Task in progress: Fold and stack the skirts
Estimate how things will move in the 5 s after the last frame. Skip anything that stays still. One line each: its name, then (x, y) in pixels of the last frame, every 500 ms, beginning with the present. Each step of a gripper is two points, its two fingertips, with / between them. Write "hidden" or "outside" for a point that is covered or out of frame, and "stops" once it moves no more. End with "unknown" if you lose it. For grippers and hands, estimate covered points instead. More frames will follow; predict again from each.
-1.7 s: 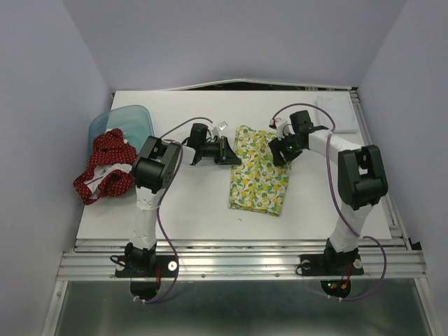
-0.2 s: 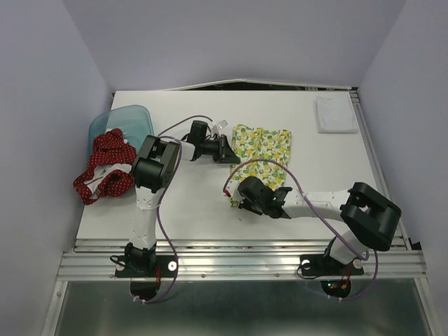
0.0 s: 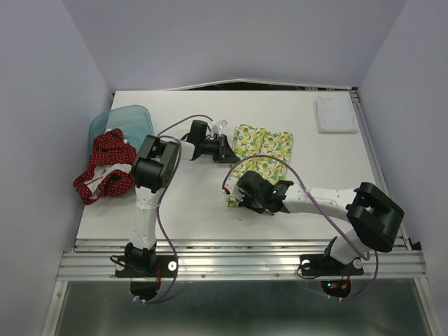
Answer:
lemon print skirt: (258, 170) (259, 167) (260, 164) (261, 162) (261, 162) (260, 162) (260, 161) (259, 156) (258, 147) (257, 142) (256, 142)
robot's left gripper: (239, 161)/(239, 161) (237, 164)/(237, 164) (236, 164)/(236, 164) (236, 164)/(236, 164) (234, 159)/(234, 159) (237, 145)/(237, 145) (237, 150)/(237, 150) (235, 150)/(235, 150) stops
robot's right gripper: (253, 203)/(253, 203) (247, 197)/(247, 197) (257, 169)/(257, 169) (268, 164)/(268, 164) (266, 165)/(266, 165) (266, 165)/(266, 165) (266, 164)/(266, 164) (263, 147)/(263, 147) (267, 138)/(267, 138) (264, 126)/(264, 126) (260, 127)/(260, 127)

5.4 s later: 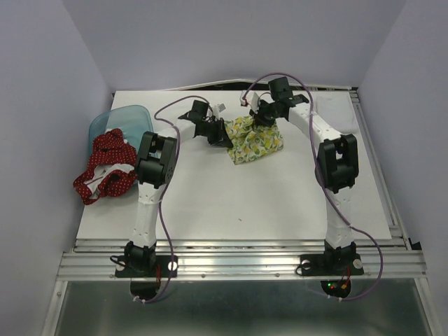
lemon print skirt: (254, 140) (252, 135) (246, 135) (239, 136) (234, 136) (234, 138) (235, 153) (242, 185) (244, 192) (246, 186) (245, 181)
robot's left gripper: (231, 146)/(231, 146) (231, 145)/(231, 145) (229, 146)/(232, 146) (212, 135)/(220, 135) (212, 118)/(220, 118) (212, 123)/(220, 122) (211, 130)/(218, 129) (222, 141)/(226, 141) (232, 170)/(234, 171) stops
robot's right gripper: (256, 123)/(256, 123) (252, 116)/(252, 116) (249, 118)/(249, 118) (247, 123)/(247, 123) (241, 128)/(241, 128) (239, 139)/(239, 139) (243, 158)/(243, 158) (248, 192)/(248, 192) (250, 191)/(250, 191) (251, 173)/(251, 173) (250, 164)/(250, 164)

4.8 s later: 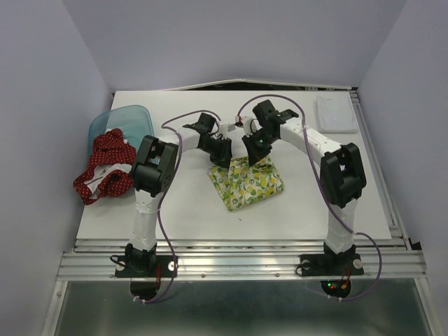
lemon print skirt: (246, 182) (245, 180) (245, 179) (243, 179) (238, 178) (238, 178) (238, 178) (238, 178) (239, 178) (239, 175) (239, 171)
robot's left gripper: (234, 169)/(235, 169) (234, 169)/(235, 169) (234, 169)/(235, 169) (233, 167)/(235, 167) (225, 160)/(228, 160) (222, 154)/(225, 154) (221, 152)/(224, 152) (224, 157)/(224, 157) stops
robot's right gripper: (251, 164)/(251, 164) (247, 162)/(247, 162) (245, 161)/(245, 161) (244, 164)/(244, 164) (242, 163)/(242, 163) (242, 164)/(242, 164) (242, 164)/(242, 164) (242, 164)/(242, 164) (242, 162)/(242, 162) (239, 149)/(239, 149) (238, 153)/(238, 153)

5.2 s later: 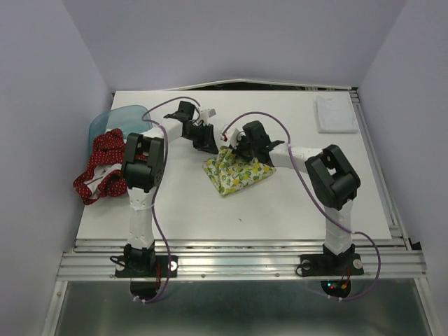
robot's left gripper: (216, 152)/(219, 152) (200, 139)/(203, 138) (207, 134)/(213, 135) (222, 146)/(227, 149) (215, 155)/(215, 155) (214, 154)/(214, 154) (213, 137)/(218, 138) (219, 131)/(224, 133) (243, 131)/(249, 135) (244, 123)/(255, 129) (247, 134)/(257, 138)
robot's right gripper: (238, 153)/(238, 153) (229, 146)/(237, 135) (230, 130)/(241, 118) (262, 136)/(269, 133) (255, 141)/(261, 140) (243, 149)/(246, 148) (245, 161)/(249, 162) (245, 144)/(251, 146) (271, 147)/(281, 153) (265, 149)/(274, 157) (260, 151)/(265, 155)

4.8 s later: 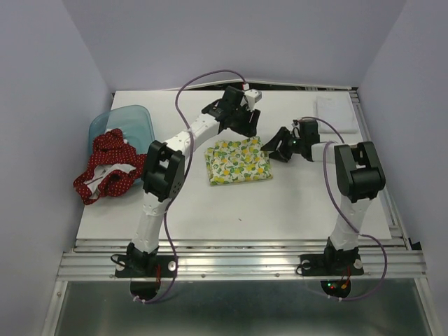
lemon print skirt: (238, 162) (235, 163) (232, 165) (231, 167) (231, 168) (229, 171) (229, 171) (229, 171) (230, 169) (231, 166) (234, 158)
robot's left gripper: (246, 129)/(256, 134) (245, 136)/(263, 139) (245, 145)/(261, 145) (237, 143)/(253, 146) (236, 130)/(241, 146) (249, 136)/(247, 154) (249, 148)/(247, 155) (247, 153)/(247, 153) (245, 150)/(245, 150) (244, 142)/(244, 142) (246, 135)/(245, 143)
robot's right gripper: (261, 149)/(268, 155) (259, 153)/(262, 155) (254, 153)/(256, 154) (255, 155)/(255, 155) (252, 153)/(252, 153) (250, 156)/(250, 156) (249, 155)/(249, 155) (246, 156)/(253, 154) (247, 159)/(259, 160) (245, 159)/(251, 163) (250, 163)/(250, 163)

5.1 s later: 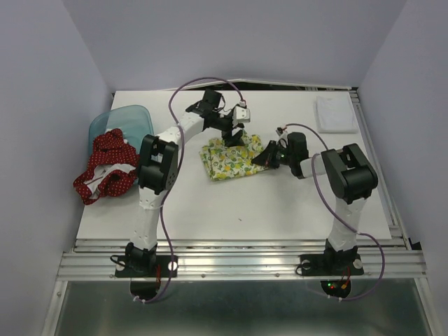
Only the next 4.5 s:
lemon print skirt: (234, 157) (262, 133) (292, 117) (314, 105) (326, 107) (330, 108) stops
robot's left gripper: (243, 127)/(245, 144) (213, 92)/(226, 109) (215, 125)/(227, 138) (216, 127)/(228, 139) (217, 131)/(228, 143) (220, 135)/(231, 146) (218, 134)/(230, 144) (205, 120)/(221, 132) (180, 113)/(201, 122) (172, 141)/(192, 151)
robot's right gripper: (253, 160)/(253, 160) (278, 137)/(278, 137) (315, 111)/(315, 111) (327, 104)/(327, 104) (341, 108)/(341, 108) (342, 116)/(344, 116) (348, 113)/(363, 112) (354, 101)/(375, 101) (313, 114)/(333, 113) (300, 171)/(318, 170)

